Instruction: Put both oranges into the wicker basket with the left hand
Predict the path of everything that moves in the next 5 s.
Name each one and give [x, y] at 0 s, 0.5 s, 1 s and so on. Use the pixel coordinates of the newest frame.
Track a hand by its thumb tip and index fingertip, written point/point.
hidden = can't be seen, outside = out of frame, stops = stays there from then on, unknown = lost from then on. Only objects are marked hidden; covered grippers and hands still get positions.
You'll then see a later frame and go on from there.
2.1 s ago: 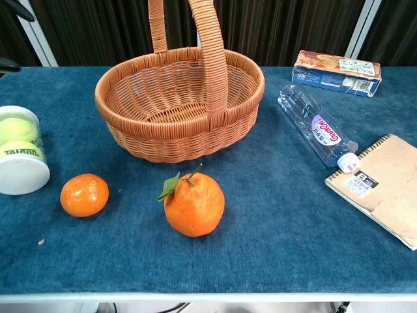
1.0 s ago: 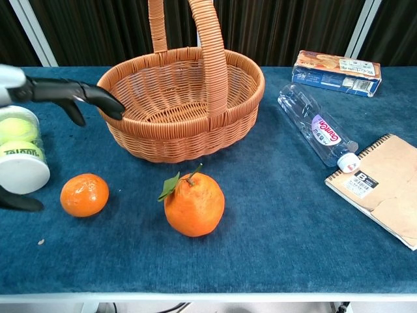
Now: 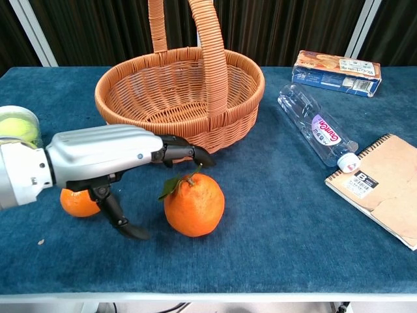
large orange with leaves: [194, 205] [194, 206] [190, 212] [190, 208] [131, 142] [113, 68] [154, 50] [189, 61] [201, 76] [207, 96] [215, 98]
left robot hand: [148, 236]/[213, 164] [165, 238]/[224, 176] [175, 236]/[220, 190] [177, 233]/[218, 187] [116, 164]/[155, 110] [103, 85]/[131, 34] [149, 61]/[167, 20] [188, 68]/[199, 33] [201, 83]/[208, 50] [205, 105]/[211, 73] [197, 96]/[204, 52]

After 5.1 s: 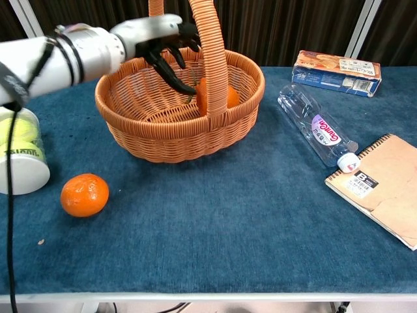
large orange with leaves: [217, 98] [209, 101] stops
small glossy orange: [85, 195] [85, 195] [85, 195] [85, 195] [84, 194] [71, 166] [60, 67] [133, 55] [173, 86] [174, 109] [177, 121]
left robot hand: [195, 93]/[203, 45] [56, 76]/[78, 28] [22, 180]/[53, 138] [68, 208]/[104, 161] [77, 220]/[112, 180] [71, 192]/[97, 153] [68, 95]/[86, 50] [138, 75]/[150, 39] [176, 104]/[189, 74] [166, 119]/[191, 84] [149, 109]/[179, 64]

